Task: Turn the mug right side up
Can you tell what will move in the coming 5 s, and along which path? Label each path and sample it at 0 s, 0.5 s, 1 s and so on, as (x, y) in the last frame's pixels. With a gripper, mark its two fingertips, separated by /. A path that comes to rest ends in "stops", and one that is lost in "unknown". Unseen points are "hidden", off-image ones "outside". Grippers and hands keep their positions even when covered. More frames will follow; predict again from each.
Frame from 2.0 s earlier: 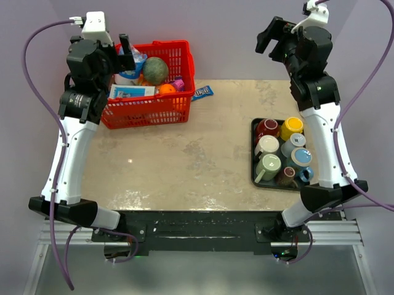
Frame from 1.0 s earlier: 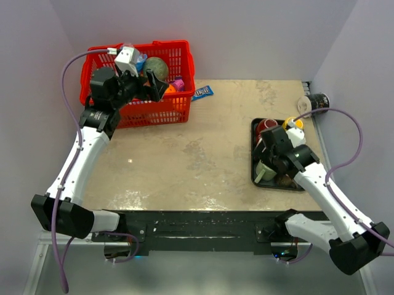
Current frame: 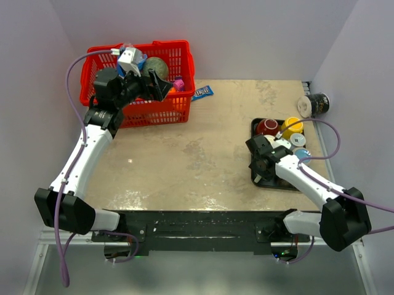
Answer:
light green mug: (268, 167) (268, 167) (268, 167) (267, 141) (249, 106) (220, 76) (210, 70) (207, 71) (207, 73) (197, 83) (179, 107)
robot's left gripper: (154, 79)/(172, 84) (152, 80)/(171, 84) (152, 81)/(171, 85) (157, 88)/(175, 92) (180, 93)/(193, 100) (198, 97)/(205, 104) (202, 90)/(205, 93) (206, 90)/(206, 90) (205, 92)/(206, 92) (193, 99)/(195, 98) (174, 123)/(177, 124)
robot's right gripper: (257, 168)/(266, 174) (262, 174)/(263, 174) (263, 172)/(265, 173) (264, 147)/(266, 149) (244, 115)/(246, 116) (217, 89)/(218, 90) (209, 84)/(210, 85) (207, 87)/(207, 87) (205, 89)/(208, 90) (204, 94)/(215, 100) (214, 107)/(232, 116)

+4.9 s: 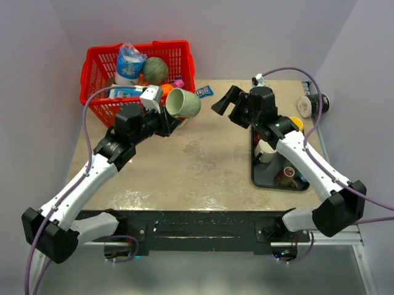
light green mug: (183, 104) (150, 131) hidden hidden hidden (106, 151) stops
robot's left gripper: (177, 119)/(180, 120) (143, 145)/(146, 144) (121, 160)/(123, 159) (111, 162)/(114, 161) (103, 162)/(120, 153) (87, 133)/(109, 122) (109, 112)/(131, 107) (126, 117)/(145, 114) (131, 117)/(149, 115) stops
robot's right gripper: (213, 107)/(230, 116) (225, 107)/(243, 117) (229, 109)/(246, 120) (228, 112)/(245, 123) (229, 116)/(247, 127) (242, 125)/(261, 135) (253, 141)/(272, 151) (254, 148)/(266, 156) (256, 148)/(264, 155) (257, 155)/(263, 159) (260, 156)/(262, 157)

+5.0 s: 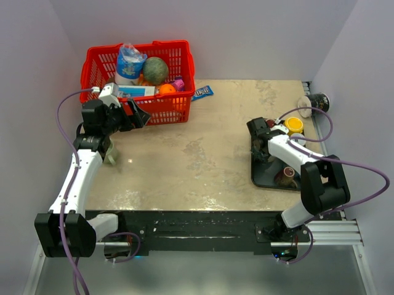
cream mug with black handle: (267, 149) (265, 141) (262, 112) (240, 78) (218, 67) (212, 72) (210, 75) (210, 76) (213, 77) (214, 80) (209, 89)
robot's left gripper: (132, 118)/(150, 115) (136, 118)/(153, 116) (160, 116)/(175, 120) (181, 102)/(189, 110) (199, 94)/(204, 103) (205, 92)/(207, 97) (208, 95)/(208, 97) (209, 96)/(209, 97) (207, 96)/(208, 97) (207, 97)/(208, 97) (206, 100)/(208, 99)
robot's right gripper: (260, 156)/(262, 157) (259, 153)/(261, 155) (250, 127)/(252, 129) (234, 93)/(235, 94) (215, 85)/(216, 85) (210, 90)/(210, 90) (208, 95)/(209, 94) (208, 96)/(209, 95) (205, 99)/(210, 97) (203, 103)/(211, 101) (202, 104)/(212, 104)

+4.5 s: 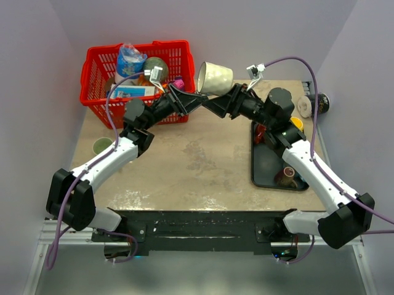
cream mug with black handle: (215, 79) (209, 88) (204, 98) (186, 111) (151, 129) (135, 136) (131, 142) (130, 142) hidden (129, 143) (129, 143)
robot's left gripper: (207, 97)/(208, 97) (206, 100)/(208, 99) (200, 105)/(202, 104) (183, 121)/(186, 120) (148, 140)/(151, 139) (132, 145)/(135, 144) (129, 151)/(132, 149) (125, 155)/(135, 150) (120, 147)/(139, 136) (131, 126)/(151, 120) (152, 126)/(170, 125)
robot's right gripper: (203, 103)/(211, 101) (202, 104)/(212, 104) (201, 105)/(213, 110) (210, 109)/(222, 115) (213, 110)/(226, 118) (217, 109)/(229, 118) (218, 110)/(231, 119) (219, 110)/(231, 119) (228, 118)/(245, 128) (248, 125)/(266, 136) (252, 131)/(266, 139)

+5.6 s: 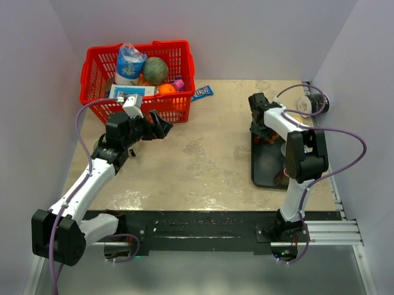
dark red mug: (267, 131) (267, 131) (263, 126) (249, 112) (227, 94) (215, 89) (206, 87) (198, 86) (200, 86) (201, 86) (197, 92)
robot's left gripper: (155, 125)/(172, 125) (155, 125)/(172, 124) (158, 124)/(174, 124) (165, 124)/(181, 125) (182, 120)/(195, 125) (198, 110)/(205, 116) (207, 109)/(207, 114) (207, 110)/(206, 112) (207, 110)/(207, 111) (207, 110)/(208, 110) (201, 115)/(203, 115)
robot's right gripper: (259, 134)/(266, 139) (261, 137)/(263, 138) (258, 132)/(260, 134) (246, 119)/(249, 121) (225, 107)/(227, 108) (203, 100)/(203, 100) (200, 103)/(201, 102) (201, 106)/(201, 105) (201, 106)/(201, 105) (199, 107)/(202, 104) (198, 110)/(208, 106)

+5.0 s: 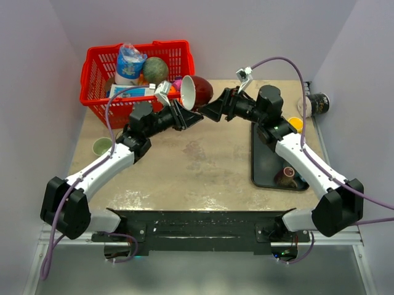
dark red mug: (196, 93) (178, 109) (161, 129) (154, 136) (151, 139) stops
robot's left gripper: (200, 116)/(202, 116) (179, 132)/(182, 132) (162, 152)/(165, 152) (155, 155)/(158, 155) (151, 160)/(155, 160) (153, 158)/(156, 158) (150, 154)/(161, 153) (143, 132)/(163, 129) (157, 124)/(176, 125) (161, 124)/(180, 126) (163, 128)/(182, 130)
robot's right gripper: (198, 110)/(209, 106) (211, 104)/(228, 106) (214, 105)/(232, 107) (217, 106)/(236, 110) (219, 106)/(238, 111) (222, 109)/(240, 115) (230, 110)/(249, 117) (263, 115)/(284, 124) (281, 131)/(304, 141) (296, 153)/(316, 167) (280, 160)/(298, 175)

